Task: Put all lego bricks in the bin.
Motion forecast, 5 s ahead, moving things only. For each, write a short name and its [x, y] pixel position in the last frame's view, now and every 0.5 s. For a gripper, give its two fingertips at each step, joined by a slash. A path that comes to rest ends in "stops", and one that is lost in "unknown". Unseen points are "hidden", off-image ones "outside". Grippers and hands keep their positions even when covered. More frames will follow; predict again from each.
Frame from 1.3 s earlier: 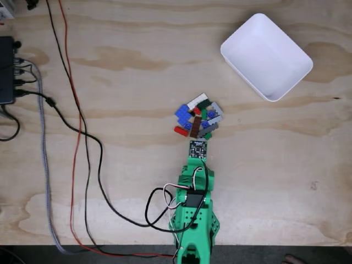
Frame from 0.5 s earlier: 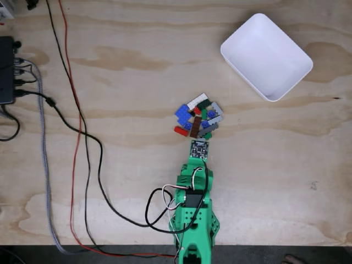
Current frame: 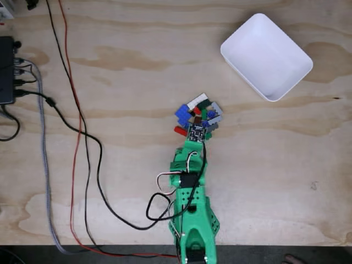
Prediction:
long red brick: [181, 131] hidden hidden hidden [251, 102] hidden hidden [262, 69] stops
gripper: [192, 148]/[186, 146] [183, 140]/[171, 137] [189, 130]/[181, 127] [193, 109]/[185, 106] [268, 107]/[262, 100] [260, 86]/[253, 80] [285, 67]/[278, 60] [272, 75]/[257, 56] [214, 120]/[200, 108] [204, 136]/[196, 128] [221, 145]/[214, 138]

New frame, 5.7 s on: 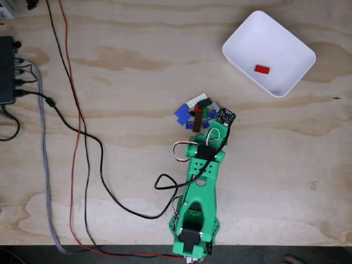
square green brick: hidden hidden hidden hidden hidden hidden [262, 109] [270, 86] hidden [278, 80] [278, 80]
square light gray brick: hidden [201, 145] [191, 157] [152, 207] [152, 207] [152, 207] [153, 205] [153, 205] [153, 205] [152, 209] hidden
gripper: [211, 146]/[201, 139] [242, 140]/[228, 133] [235, 142]/[222, 137] [230, 144]/[226, 142] [232, 140]/[223, 137] [233, 135]/[231, 134] [273, 104]/[271, 102] [278, 86]/[277, 85] [288, 75]/[273, 64] [217, 109]/[204, 100] [164, 178]/[149, 178]

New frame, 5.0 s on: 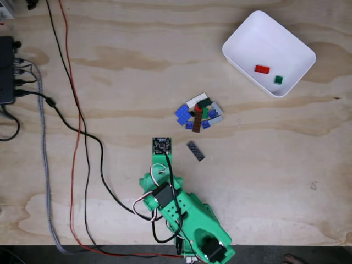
gripper: [164, 178]/[149, 178] [155, 197]/[142, 204] [159, 205]/[150, 211] [161, 205]/[154, 211] [154, 201]/[154, 201] [160, 189]/[150, 192] [158, 196]/[149, 200] [154, 199]/[146, 203] [150, 199]/[147, 200] [133, 161]/[129, 161] [242, 91]/[239, 89]

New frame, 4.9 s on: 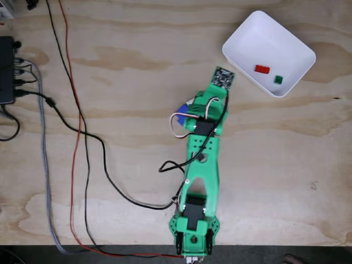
long red brick: [262, 69] [262, 69] [262, 69] [262, 69] [262, 69] [262, 69] [262, 69] [263, 63] [262, 59] stops
square light gray brick: hidden hidden hidden [268, 85] [268, 85] [268, 85] [268, 85] hidden [274, 88] stops
long dark gray plate: hidden [196, 151] [196, 151] hidden hidden hidden [228, 95] hidden [265, 75] stops
gripper: [216, 94]/[213, 92] [295, 77]/[292, 75] [280, 82]/[265, 66] [207, 149]/[189, 147] [206, 153]/[189, 154] [200, 146]/[197, 146] [238, 89]/[235, 87] [271, 75]/[265, 70] [253, 86]/[237, 70] [181, 129]/[165, 119] [182, 118]/[166, 106]

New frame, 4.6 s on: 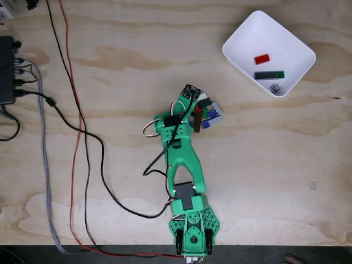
long blue brick: hidden hidden hidden hidden hidden hidden hidden [260, 64] hidden [268, 81] [268, 81]
long blue brick: hidden hidden hidden hidden hidden hidden hidden [265, 71] hidden [282, 85] [282, 85]
long brown plate: [197, 122] hidden hidden [207, 121] [206, 121] [208, 120] stops
square blue brick: [206, 124] [207, 125] [208, 125] [212, 123] [214, 122] stops
square blue brick: [212, 114] [212, 114] [212, 114] [214, 113] [216, 113] [220, 113] [223, 113] hidden [223, 113] stops
narrow green brick: [205, 113] [205, 113] [206, 113] [208, 113] [208, 112] [214, 112] stops
long light gray brick: [215, 120] [216, 120] [217, 120] [221, 118] [224, 117] [226, 117] [227, 118] hidden [227, 118] hidden [227, 118]
tiny black brick: [193, 114] hidden hidden hidden hidden hidden hidden [200, 111] stops
gripper: [179, 129]/[163, 119] [185, 119]/[169, 107] [191, 129]/[174, 117] [199, 122]/[183, 114] [193, 119]/[180, 114] [203, 113]/[195, 111] [204, 110]/[196, 106] [284, 66]/[277, 59] [286, 83]/[274, 65] [207, 132]/[192, 122] [186, 146]/[171, 142]

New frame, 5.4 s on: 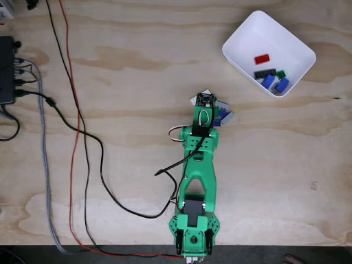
square blue brick: hidden hidden hidden hidden [289, 56] [271, 52] stops
long brown plate: hidden hidden [210, 120] hidden [210, 120] hidden hidden hidden hidden [272, 77] [275, 80]
square blue brick: [217, 122] [217, 122] [217, 122] hidden [217, 122] hidden hidden [232, 111] [232, 111] [232, 111] hidden
square blue brick: [223, 113] [223, 113] [223, 113] hidden [223, 113] hidden [226, 112] [243, 105] [249, 102] hidden hidden
narrow green brick: [216, 112] [216, 112] [216, 112] hidden [216, 112] hidden hidden [227, 99] stops
long light gray brick: [222, 105] [222, 105] [222, 105] hidden [222, 105] hidden [223, 103] [228, 94] [230, 91] stops
long light gray brick: [227, 118] [227, 118] [227, 118] hidden [227, 118] hidden [228, 118] [233, 119] [234, 120] hidden hidden
gripper: [204, 140]/[189, 137] [200, 142]/[190, 141] [198, 138]/[195, 137] [262, 82]/[258, 80] [293, 80]/[284, 69] [208, 128]/[195, 123] [215, 131]/[202, 128] [219, 119]/[215, 118] [226, 99]/[223, 98] [278, 81]/[276, 78] [266, 94]/[255, 78]

